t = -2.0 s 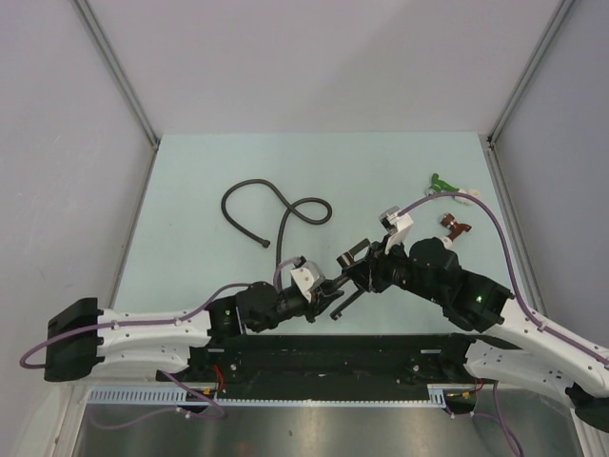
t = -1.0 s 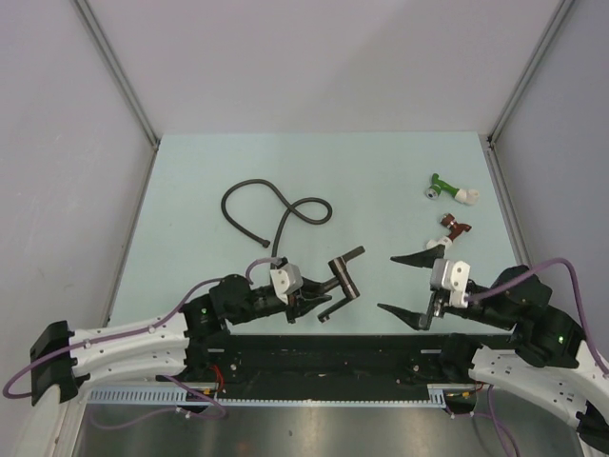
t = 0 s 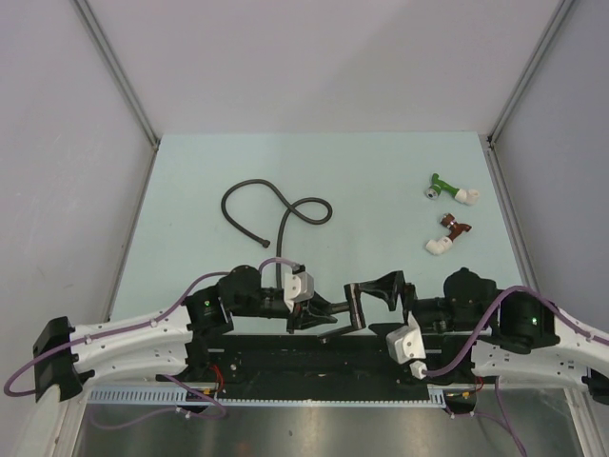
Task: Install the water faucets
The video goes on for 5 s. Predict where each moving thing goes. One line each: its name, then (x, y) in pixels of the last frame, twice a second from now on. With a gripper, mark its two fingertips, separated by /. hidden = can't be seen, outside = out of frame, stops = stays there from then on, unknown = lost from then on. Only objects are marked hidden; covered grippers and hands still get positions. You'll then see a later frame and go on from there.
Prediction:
dark metal faucet: (354, 308) (347, 315) (334, 326) (325, 316) (322, 311) (322, 300) (322, 292) (327, 292) (332, 285) (337, 273) (337, 272)
robot's left gripper: (337, 311)/(337, 317) (335, 312)/(335, 318) (334, 312)/(334, 318) (336, 306)/(336, 313) (333, 304)/(333, 311) (330, 292)/(332, 298) (329, 288)/(331, 293) (309, 258)/(317, 276) (294, 253)/(308, 276) (282, 261)/(299, 286) (315, 268)/(330, 302)
robot's right gripper: (368, 325)/(358, 290) (360, 330)/(343, 303) (352, 324)/(345, 313) (351, 311)/(349, 300) (345, 305)/(345, 294) (343, 290)/(344, 279) (343, 285)/(345, 276) (351, 287)/(351, 277) (354, 283)/(354, 274) (358, 268)/(360, 262) (358, 268)/(361, 262)

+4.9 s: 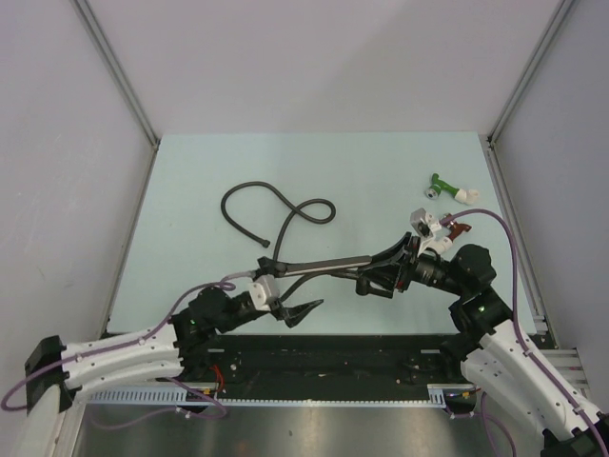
dark metal faucet: (335, 271) (343, 272) (344, 274) (344, 273) (343, 282) (343, 284) (343, 283) (344, 281) (319, 269) (335, 291) (336, 274)
robot's left gripper: (308, 266)/(323, 298) (322, 260)/(340, 291) (333, 266)/(348, 291) (331, 267)/(345, 291) (343, 274)/(351, 286) (340, 276)/(345, 286) (339, 277)/(343, 284) (340, 280)/(344, 287) (325, 280)/(328, 287) (320, 288)/(322, 296) (317, 286)/(320, 294)
robot's right gripper: (358, 268)/(360, 262) (359, 264)/(362, 258) (358, 267)/(361, 261) (357, 266)/(360, 261) (350, 271)/(353, 266) (349, 274)/(353, 269) (349, 274)/(352, 269) (354, 269)/(359, 267) (372, 261)/(390, 233) (372, 292)/(380, 254) (355, 313)/(355, 277)

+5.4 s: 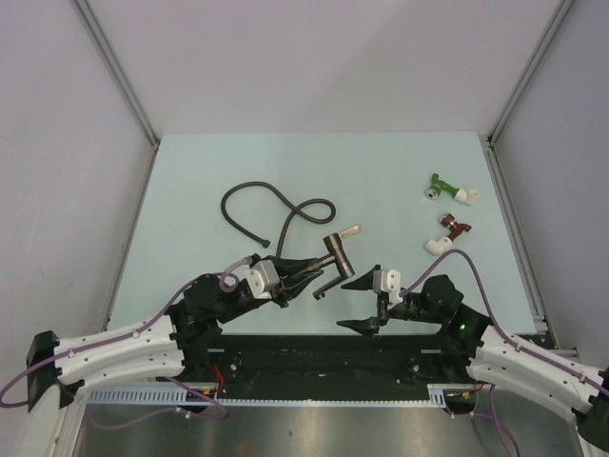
dark metal faucet: (337, 261) (344, 257) (348, 261) (346, 263) (345, 268) (343, 265) (339, 277) (339, 286) (339, 289) (347, 306) (343, 303)
robot's left gripper: (318, 260)/(322, 268) (327, 256)/(331, 264) (329, 252)/(333, 260) (327, 249)/(331, 257) (323, 242)/(328, 248) (330, 261)/(333, 268) (334, 286)/(335, 295) (335, 292)/(336, 301) (340, 301)/(341, 309) (340, 309)/(339, 317) (330, 301)/(330, 311)
robot's right gripper: (337, 321)/(341, 287) (325, 310)/(332, 275) (318, 326)/(316, 296) (321, 328)/(317, 300) (334, 338)/(324, 304) (341, 324)/(337, 278) (338, 277)/(348, 241) (339, 271)/(350, 241) (334, 275)/(344, 245) (341, 263)/(359, 241) (354, 268)/(369, 240)

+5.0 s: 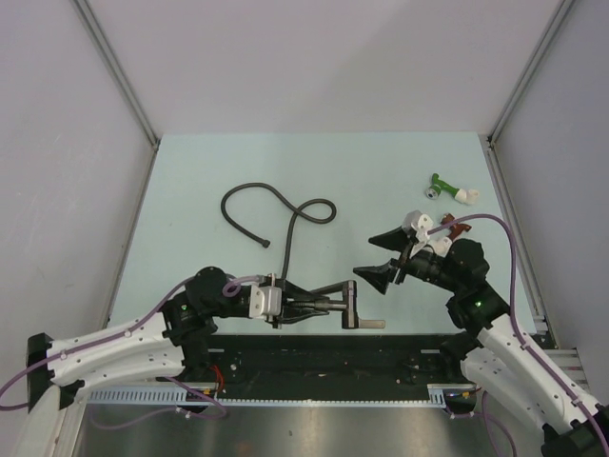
dark metal faucet: (343, 303) (347, 282) (351, 273) (350, 278) (351, 277) (349, 273) (347, 268) (346, 264) (344, 261) (333, 267) (325, 271)
robot's left gripper: (330, 301)/(329, 310) (327, 281)/(329, 290) (334, 273)/(336, 282) (328, 275)/(330, 285) (332, 275)/(334, 284) (335, 270)/(337, 279) (330, 263)/(333, 272) (322, 244)/(325, 253) (326, 236)/(330, 244) (325, 248)/(328, 254) (325, 260)/(327, 266)
robot's right gripper: (354, 268)/(368, 240) (341, 302)/(343, 266) (324, 294)/(326, 261) (330, 280)/(331, 276) (337, 287)/(337, 278) (333, 301)/(333, 274) (333, 308)/(331, 280) (339, 316)/(335, 288) (345, 321)/(339, 284) (344, 312)/(340, 274) (343, 303)/(345, 264)

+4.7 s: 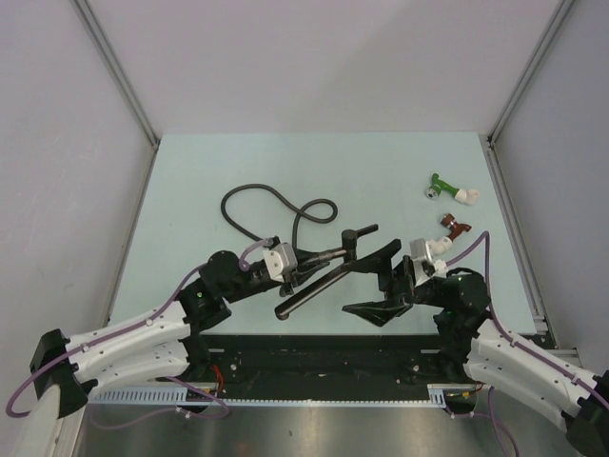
dark metal faucet: (328, 270) (324, 271) (325, 266) (325, 272) (332, 268) (338, 269) (338, 287) (336, 278) (337, 271) (338, 272) (339, 284)
dark flexible hose: (279, 222) (279, 222) (279, 222) (279, 223) (279, 224) (279, 225) (279, 226) (279, 226) (279, 226) (280, 228) (280, 235)
robot's left gripper: (327, 255)/(329, 261) (323, 259)/(325, 264) (322, 256)/(324, 260) (321, 263)/(323, 267) (314, 264)/(316, 269) (312, 272)/(314, 277) (313, 278)/(315, 283) (310, 271)/(312, 275) (313, 268)/(315, 272) (311, 266)/(316, 278) (316, 262)/(324, 293)
robot's right gripper: (343, 305)/(342, 266) (342, 305)/(346, 265) (324, 309)/(329, 277) (312, 287)/(313, 284) (333, 273)/(334, 272) (350, 255)/(350, 254) (345, 258)/(345, 256) (348, 290)/(357, 257) (335, 304)/(336, 266) (328, 291)/(328, 286) (332, 312)/(331, 307)

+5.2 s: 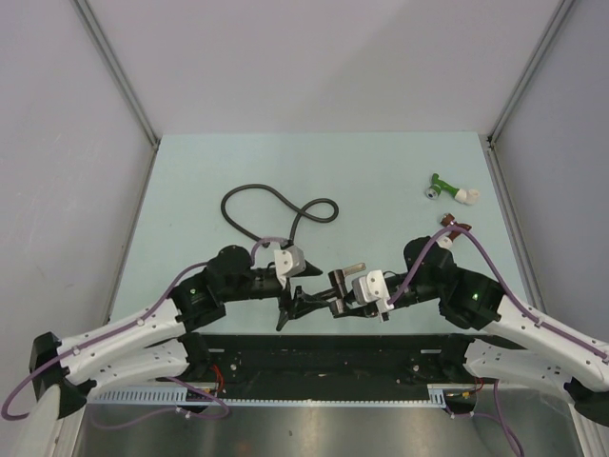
dark metal faucet: (340, 289) (340, 289) (341, 289) (335, 283) (339, 262) (349, 267) (350, 267) (349, 262) (358, 253) (370, 235) (371, 222)
dark flexible hose: (281, 237) (281, 237) (281, 237) (281, 237) (281, 237) (281, 239) (285, 243) (290, 247) (297, 251) stops
robot's left gripper: (323, 273)/(329, 302) (325, 288)/(328, 309) (326, 298)/(327, 301) (325, 293)/(326, 299) (324, 290)/(326, 296) (329, 306)/(330, 313) (326, 300)/(328, 307) (331, 290)/(336, 308) (310, 262)/(329, 299) (266, 242)/(295, 256) (250, 248)/(280, 256)
robot's right gripper: (334, 313)/(332, 308) (334, 314)/(333, 309) (334, 312)/(333, 307) (328, 300)/(328, 294) (327, 283)/(329, 277) (336, 244)/(351, 231) (335, 238)/(337, 236) (343, 237)/(345, 235) (362, 232)/(364, 231) (387, 213)/(389, 212) (381, 217)/(395, 214)

